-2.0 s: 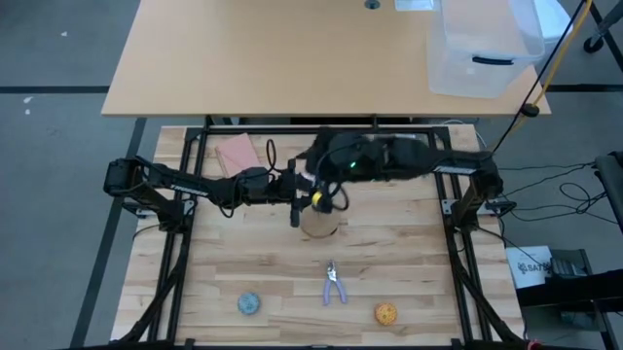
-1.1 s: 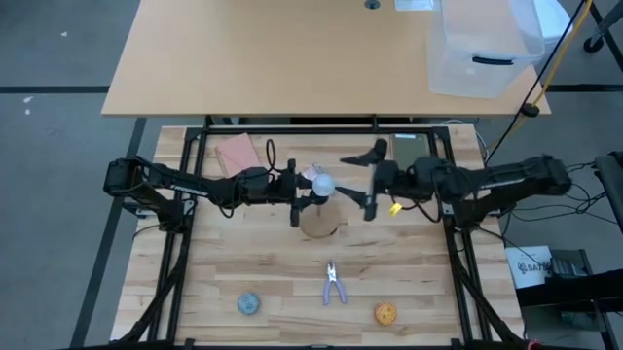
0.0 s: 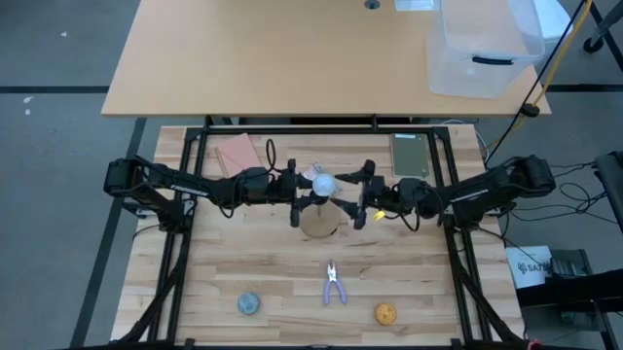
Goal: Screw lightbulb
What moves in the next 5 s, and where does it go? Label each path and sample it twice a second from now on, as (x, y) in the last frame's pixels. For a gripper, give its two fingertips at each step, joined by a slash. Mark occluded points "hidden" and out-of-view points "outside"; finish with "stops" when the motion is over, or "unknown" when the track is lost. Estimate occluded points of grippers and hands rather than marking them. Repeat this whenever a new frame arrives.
robot's left gripper: (324, 187)/(325, 196) (324, 187)/(325, 197) (324, 187)/(325, 197) (324, 187)/(325, 197) (324, 187)/(325, 197) (323, 185)/(325, 198) (322, 184)/(324, 202) (307, 185)/(309, 204) (306, 180)/(309, 199) (305, 173)/(309, 191) (305, 172)/(309, 190)
robot's right gripper: (330, 197)/(335, 176) (327, 195)/(330, 174) (321, 197)/(324, 176) (316, 194)/(320, 173) (317, 192)/(320, 175) (312, 192)/(315, 175) (309, 193)/(312, 175) (309, 192)/(313, 176) (309, 195)/(313, 179) stops

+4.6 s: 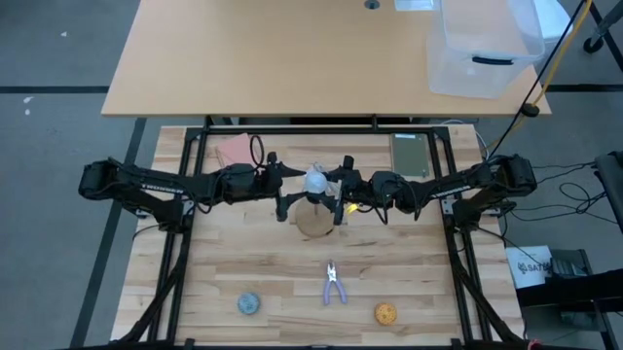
robot's left gripper: (305, 172)/(309, 191) (305, 172)/(309, 190) (304, 169)/(309, 187) (303, 170)/(308, 188) (301, 172)/(305, 190) (294, 172)/(298, 187) (297, 181)/(297, 181) (302, 194)/(302, 194) (306, 191)/(306, 191) stops
robot's right gripper: (309, 195)/(313, 179) (309, 199)/(312, 183) (311, 200)/(314, 183) (313, 204)/(317, 183) (315, 204)/(319, 181) (332, 199)/(337, 180) (340, 184)/(340, 184) (335, 180)/(335, 180) (333, 179)/(333, 179) (328, 174)/(328, 174) (327, 178)/(327, 178)

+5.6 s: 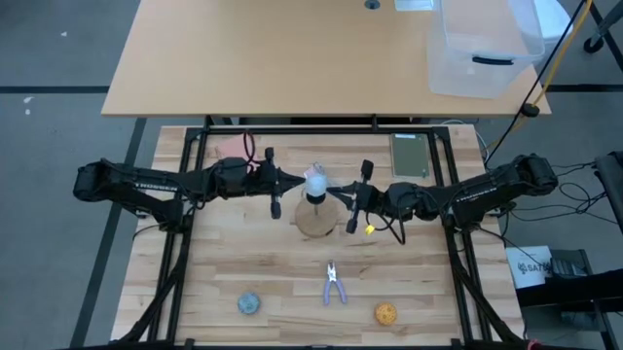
robot's left gripper: (305, 181)/(305, 181) (300, 179)/(300, 179) (303, 193)/(303, 193) (306, 188)/(306, 188) (305, 180)/(305, 180) (301, 173)/(301, 173) (302, 193)/(302, 193) (309, 194)/(309, 194) (308, 186)/(308, 186) (304, 172)/(304, 172) (301, 181)/(301, 181)
robot's right gripper: (326, 189)/(326, 189) (327, 194)/(327, 194) (332, 177)/(332, 177) (328, 180)/(328, 180) (327, 189)/(327, 189) (328, 200)/(328, 200) (331, 178)/(331, 178) (327, 177)/(327, 177) (327, 183)/(327, 183) (326, 199)/(326, 199) (331, 188)/(331, 188)

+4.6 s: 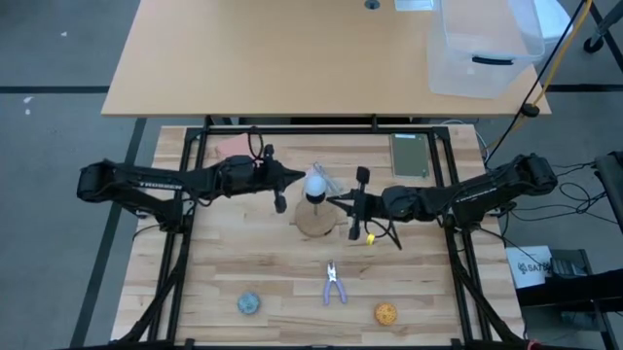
robot's left gripper: (304, 173)/(304, 173) (302, 186)/(302, 186) (305, 188)/(305, 188) (304, 180)/(304, 180) (302, 172)/(302, 172) (306, 191)/(306, 191) (308, 186)/(308, 186) (306, 176)/(306, 176) (305, 179)/(305, 179) (305, 176)/(305, 176) (300, 168)/(300, 168)
robot's right gripper: (326, 200)/(326, 200) (331, 182)/(331, 182) (328, 179)/(328, 179) (326, 191)/(326, 191) (328, 196)/(328, 196) (329, 174)/(329, 174) (326, 181)/(326, 181) (325, 191)/(325, 191) (328, 181)/(328, 181) (327, 184)/(327, 184) (330, 188)/(330, 188)

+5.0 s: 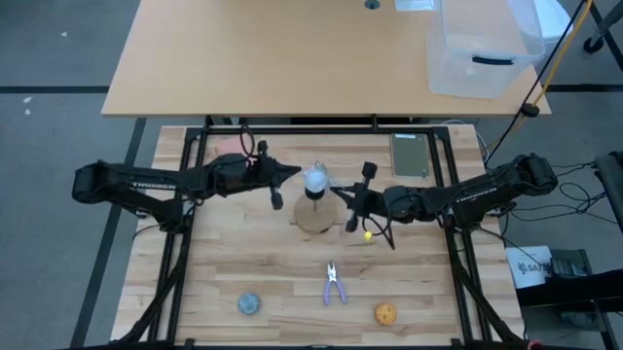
robot's left gripper: (300, 168)/(300, 168) (302, 181)/(302, 181) (303, 173)/(303, 173) (300, 171)/(300, 171) (304, 186)/(304, 186) (305, 175)/(305, 175) (304, 176)/(304, 176) (306, 190)/(306, 190) (307, 184)/(307, 184) (304, 178)/(304, 178) (300, 164)/(300, 164)
robot's right gripper: (330, 188)/(330, 188) (328, 177)/(328, 177) (325, 187)/(325, 187) (327, 187)/(327, 187) (327, 177)/(327, 177) (325, 188)/(325, 188) (328, 189)/(328, 189) (328, 174)/(328, 174) (326, 178)/(326, 178) (324, 193)/(324, 193) (324, 195)/(324, 195)

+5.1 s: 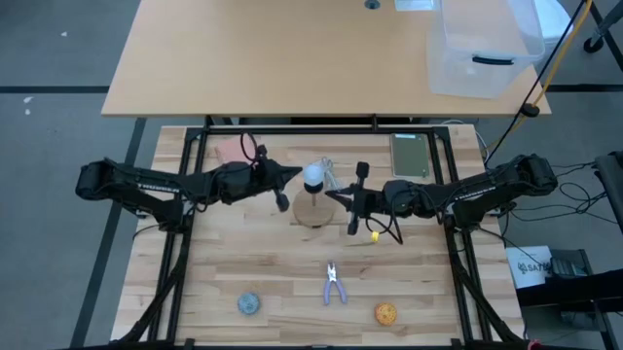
robot's left gripper: (301, 168)/(301, 168) (300, 173)/(300, 173) (304, 178)/(304, 178) (301, 167)/(301, 167) (297, 164)/(297, 164) (303, 184)/(303, 184) (302, 178)/(302, 178) (300, 168)/(300, 168) (298, 160)/(298, 160) (296, 158)/(296, 158) (293, 166)/(293, 166)
robot's right gripper: (325, 192)/(325, 192) (328, 168)/(328, 168) (323, 173)/(323, 173) (321, 186)/(321, 186) (324, 174)/(324, 174) (319, 158)/(319, 158) (311, 162)/(311, 162) (315, 166)/(315, 166) (312, 181)/(312, 181) (312, 194)/(312, 194) (311, 199)/(311, 199)

